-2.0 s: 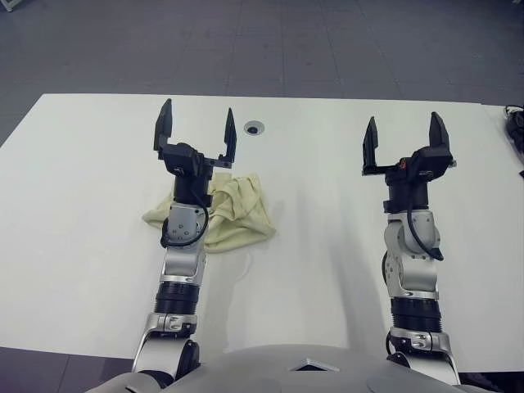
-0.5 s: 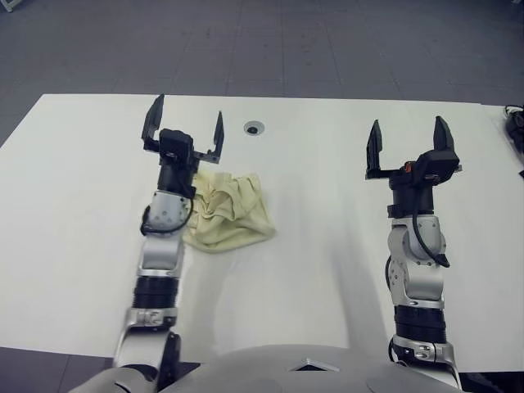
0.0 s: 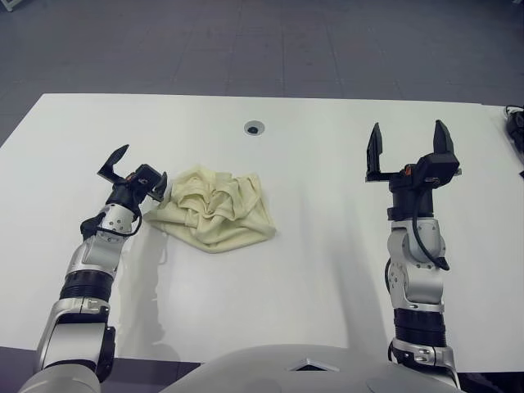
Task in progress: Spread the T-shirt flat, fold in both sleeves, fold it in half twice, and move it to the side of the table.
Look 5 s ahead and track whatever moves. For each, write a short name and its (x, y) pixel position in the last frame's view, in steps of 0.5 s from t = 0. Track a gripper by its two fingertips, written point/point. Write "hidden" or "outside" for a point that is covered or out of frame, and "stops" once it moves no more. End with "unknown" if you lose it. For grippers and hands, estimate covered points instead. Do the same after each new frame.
pale yellow T-shirt: (215, 210) (223, 212) (264, 221) (295, 234) (300, 238) (300, 238) (301, 238) (304, 238) (306, 237) stops
left gripper: (129, 145)/(165, 172) (161, 150)/(182, 188) (207, 160)/(223, 202) (242, 168)/(253, 212) (216, 153)/(251, 187) (231, 160)/(254, 204) (258, 188)/(267, 228) (259, 193)/(266, 232) (259, 197)/(264, 236) stops
right gripper: (377, 122)/(438, 120) (377, 122)/(438, 120) (377, 122)/(437, 120) (373, 123)/(434, 120) (372, 122)/(435, 116) (364, 125)/(429, 117) (364, 125)/(429, 117) (363, 125)/(428, 116) (362, 125)/(428, 115) (361, 125)/(426, 115) (357, 126)/(424, 115)

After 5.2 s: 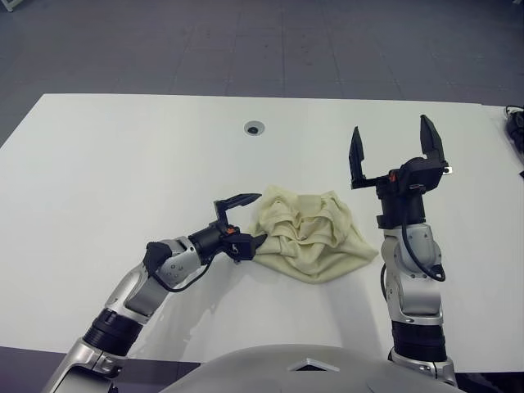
left gripper: (262, 195)/(268, 234) (265, 191)/(271, 233) (268, 192)/(272, 234) (268, 202)/(272, 234) (270, 214)/(271, 231) (274, 216)/(273, 226) (279, 218)/(278, 225) (285, 220)/(283, 228) stops
right gripper: (356, 126)/(423, 115) (354, 126)/(420, 114) (351, 127)/(417, 114) (349, 128)/(416, 113) (348, 127)/(417, 112) (342, 125)/(407, 108) (339, 167)/(388, 140) (338, 239)/(363, 196) (337, 249)/(359, 210) (340, 243)/(362, 199) (344, 240)/(363, 197)

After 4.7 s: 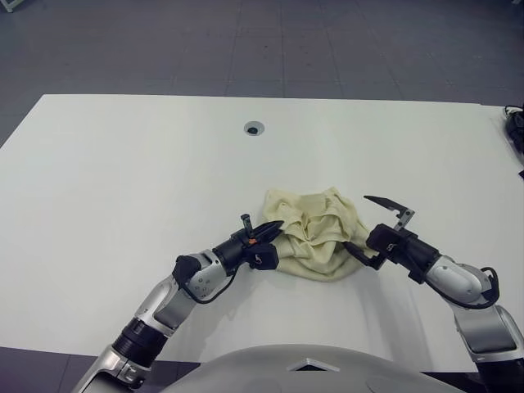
pale yellow T-shirt: (312, 235) (312, 235) (312, 235) (312, 234) (313, 234) (313, 237) (309, 254) (308, 238) (306, 227) (304, 216) (300, 228)
left gripper: (284, 221)/(282, 229) (285, 219)/(283, 228) (283, 217)/(281, 226) (281, 216)/(279, 224) (278, 214)/(277, 222) (270, 204)/(266, 214) (263, 305)/(259, 312) (279, 279)/(276, 286) (262, 278)/(259, 285) (246, 277)/(242, 284) (243, 290)/(240, 297)
right gripper: (342, 242)/(363, 196) (345, 238)/(363, 198) (348, 234)/(359, 204) (352, 230)/(356, 210) (355, 225)/(353, 216) (378, 218)/(374, 210) (363, 308)/(360, 300) (333, 278)/(332, 271) (355, 280)/(352, 273) (376, 281)/(373, 275) (378, 295)/(374, 288)

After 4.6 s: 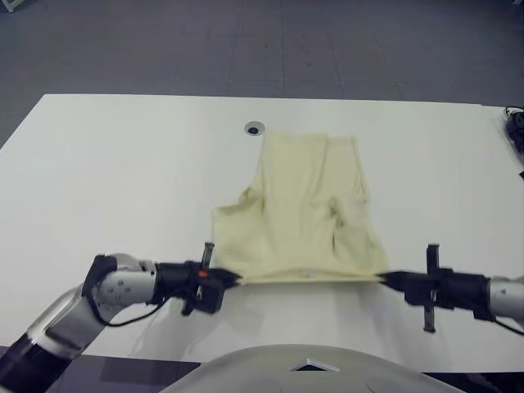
pale yellow T-shirt: (304, 214) (300, 232) (296, 251) (293, 262) (294, 264) (294, 262) (296, 260) (301, 261) (307, 263) stops
left gripper: (242, 277)/(239, 283) (243, 293)/(240, 300) (244, 309)/(242, 317) (255, 295)/(251, 320) (257, 207)/(268, 246) (259, 169)/(274, 207) (253, 163)/(266, 199) (243, 161)/(256, 197) (245, 163)/(260, 201) (249, 170)/(267, 214) (252, 210)/(259, 260)
right gripper: (380, 282)/(377, 275) (377, 299)/(374, 291) (374, 316)/(370, 308) (375, 326)/(370, 304) (372, 283)/(379, 241) (369, 268)/(378, 223) (389, 282)/(398, 237) (413, 292)/(427, 247) (394, 262)/(416, 220) (352, 197)/(383, 160) (328, 168)/(358, 137)

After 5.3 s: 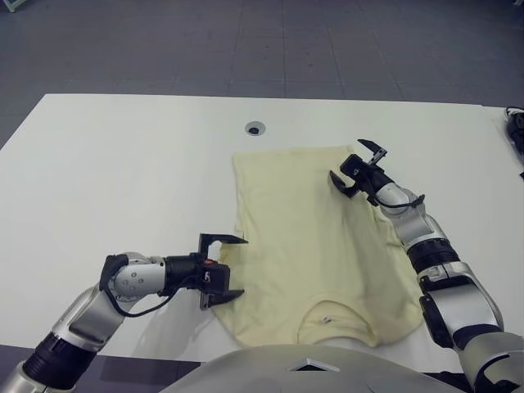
left gripper: (249, 242)/(245, 291) (244, 230)/(240, 277) (224, 219)/(223, 266) (188, 189)/(201, 236) (185, 200)/(195, 239) (190, 222)/(194, 250) (195, 244)/(192, 262) (195, 258)/(192, 265) (205, 251)/(202, 257) (233, 251)/(229, 257) (262, 254)/(258, 259)
right gripper: (330, 170)/(357, 140) (335, 161)/(367, 130) (376, 134)/(427, 102) (391, 131)/(453, 103) (389, 137)/(451, 112) (385, 144)/(445, 121) (381, 151)/(440, 129) (379, 153)/(436, 132) (377, 156)/(434, 134) (372, 157)/(429, 134) (368, 156)/(423, 133)

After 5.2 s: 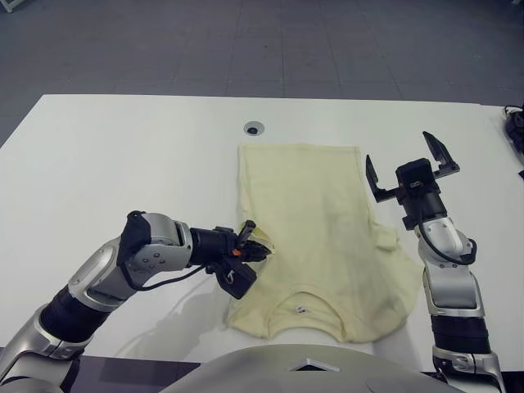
left gripper: (271, 251)/(267, 257) (285, 251)/(279, 262) (283, 229)/(280, 249) (272, 194)/(274, 223) (260, 159)/(268, 196) (259, 148)/(271, 186) (258, 136)/(273, 175) (254, 134)/(270, 173) (243, 146)/(256, 184) (235, 147)/(248, 185) (229, 141)/(243, 180)
right gripper: (368, 154)/(423, 131) (367, 155)/(423, 132) (357, 167)/(407, 141) (341, 185)/(381, 157) (325, 203)/(355, 172) (326, 204)/(356, 172) stops

